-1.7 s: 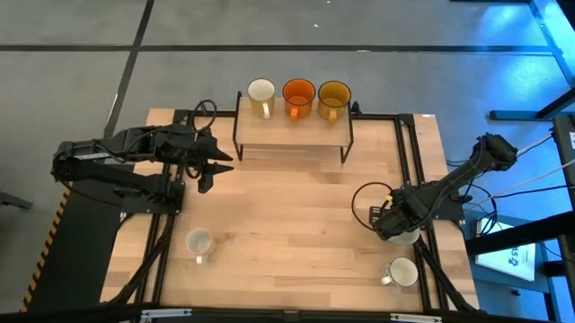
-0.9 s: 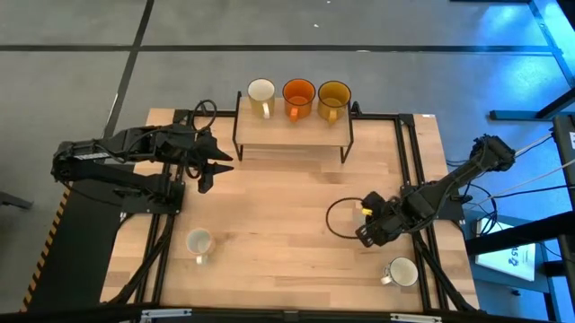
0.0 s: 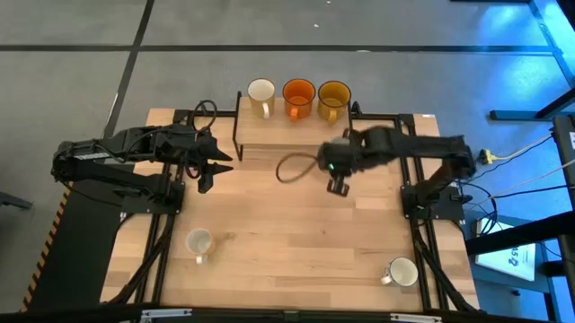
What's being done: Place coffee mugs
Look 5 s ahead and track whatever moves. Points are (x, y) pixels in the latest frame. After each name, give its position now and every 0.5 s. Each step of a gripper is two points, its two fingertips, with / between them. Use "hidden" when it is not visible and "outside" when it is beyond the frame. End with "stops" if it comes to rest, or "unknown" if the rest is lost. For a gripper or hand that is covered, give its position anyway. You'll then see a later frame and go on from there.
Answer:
white mug with gray pattern: (341, 152) (340, 142) (340, 132) (339, 128) stops
robot's right gripper: (334, 164)/(334, 164) (336, 143)/(336, 143) (332, 139)/(332, 139) (330, 137)/(330, 136) (329, 136)/(332, 133) (327, 132)/(331, 128) (315, 150)/(318, 144) (325, 215)/(328, 208) (364, 241)/(368, 235) (386, 265)/(395, 262) (384, 270)/(396, 268)

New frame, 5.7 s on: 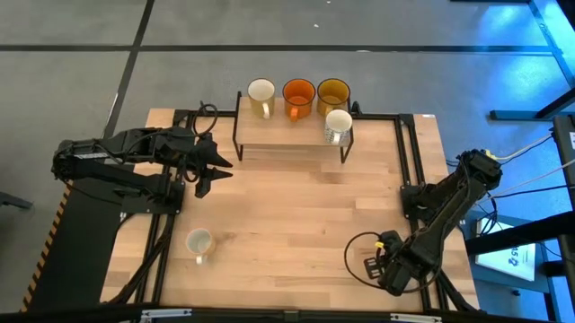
white mug with black pattern: hidden hidden (326, 208) (315, 180) (304, 153) (304, 137) (309, 131) (306, 131) (305, 126) stops
robot's right gripper: (387, 267)/(387, 267) (363, 259)/(363, 259) (323, 214)/(323, 214) (289, 182)/(289, 182) (288, 155)/(288, 155) (300, 141)/(300, 141) (304, 135)/(304, 135) (298, 137)/(301, 134) (295, 131)/(300, 127) (289, 124)/(296, 119) (278, 161)/(285, 148)

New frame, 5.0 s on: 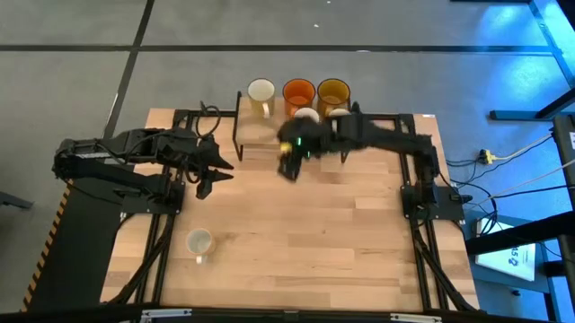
pale peach mug: (200, 245) (200, 245) (200, 245) (200, 245) (206, 240) (232, 217) (243, 174) (253, 135) (254, 129) stops
robot's left gripper: (234, 169)/(234, 177) (218, 210)/(217, 218) (204, 225)/(204, 233) (202, 227)/(202, 234) (204, 231)/(203, 232) (229, 204)/(229, 205) (243, 143)/(243, 144) (252, 122)/(252, 123) (253, 116)/(253, 117) (258, 115)/(258, 117) (260, 110)/(261, 117)
robot's right gripper: (278, 156)/(286, 143) (299, 212)/(304, 199) (327, 232)/(334, 219) (334, 242)/(340, 229) (335, 238)/(341, 226) (334, 237)/(341, 225) (334, 223)/(341, 211) (332, 206)/(341, 196) stops

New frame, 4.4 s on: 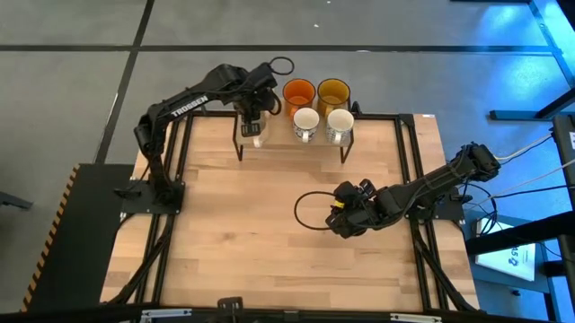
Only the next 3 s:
robot's left gripper: (257, 115)/(257, 117) (260, 111)/(261, 117) (265, 105)/(265, 112) (266, 144)/(266, 145) (248, 182)/(248, 182) (249, 189)/(248, 190) (234, 176)/(234, 177)
robot's right gripper: (331, 206)/(341, 197) (331, 206)/(341, 197) (332, 208)/(341, 198) (329, 200)/(331, 193) (346, 200)/(346, 197) (347, 200)/(346, 196) (357, 188)/(356, 184)

